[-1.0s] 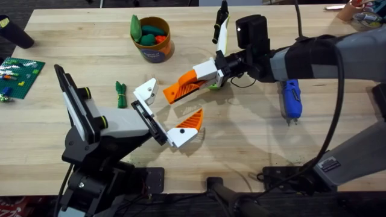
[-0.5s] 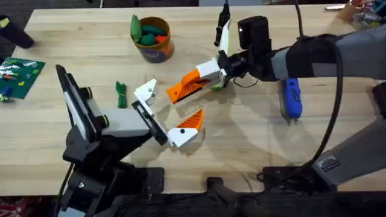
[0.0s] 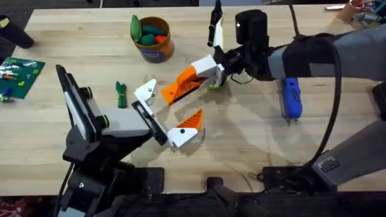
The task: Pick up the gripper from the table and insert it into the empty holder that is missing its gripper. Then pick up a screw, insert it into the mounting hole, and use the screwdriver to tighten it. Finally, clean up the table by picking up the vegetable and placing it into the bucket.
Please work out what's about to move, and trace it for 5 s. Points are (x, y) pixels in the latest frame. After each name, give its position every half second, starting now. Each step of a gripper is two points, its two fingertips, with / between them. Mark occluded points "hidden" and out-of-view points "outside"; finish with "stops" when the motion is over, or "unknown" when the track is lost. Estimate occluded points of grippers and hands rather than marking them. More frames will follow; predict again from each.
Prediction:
orange gripper finger: (178, 92) (169, 91) (166, 90) (166, 90) (169, 90) (170, 91) (172, 93) stops
left gripper: (155, 79)/(202, 108) (155, 79)/(202, 108) (152, 78)/(200, 105) (184, 81)/(202, 109) (188, 81)/(204, 115) (190, 83)/(205, 117) (192, 85)/(206, 120) (194, 86)/(207, 123) (190, 87)/(208, 123) stops
right gripper: (177, 82)/(179, 90) (167, 81)/(170, 89) (164, 80)/(167, 88) (162, 81)/(165, 89) (162, 82)/(165, 90) (162, 80)/(168, 93) (163, 78)/(172, 95) (164, 76)/(175, 97) (172, 81)/(179, 101) (183, 82)/(185, 98) (182, 84)/(184, 97)

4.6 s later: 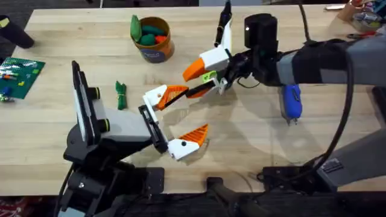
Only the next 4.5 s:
orange gripper finger: (172, 95) (171, 95) (171, 95) (170, 94) (168, 93) (167, 93) (163, 91) (163, 91) (166, 92) (169, 94)
left gripper: (189, 87)/(208, 124) (189, 87)/(208, 123) (188, 86)/(208, 122) (187, 85)/(207, 120) (185, 85)/(206, 118) (184, 84)/(205, 117) (180, 81)/(202, 111) (180, 81)/(202, 110) (183, 84)/(204, 115) (186, 89)/(206, 120)
right gripper: (185, 81)/(186, 98) (181, 85)/(183, 97) (176, 88)/(180, 96) (173, 89)/(177, 95) (172, 87)/(176, 95) (170, 87)/(175, 95) (164, 84)/(171, 93) (164, 84)/(170, 93) (162, 85)/(172, 99) (164, 85)/(177, 104)

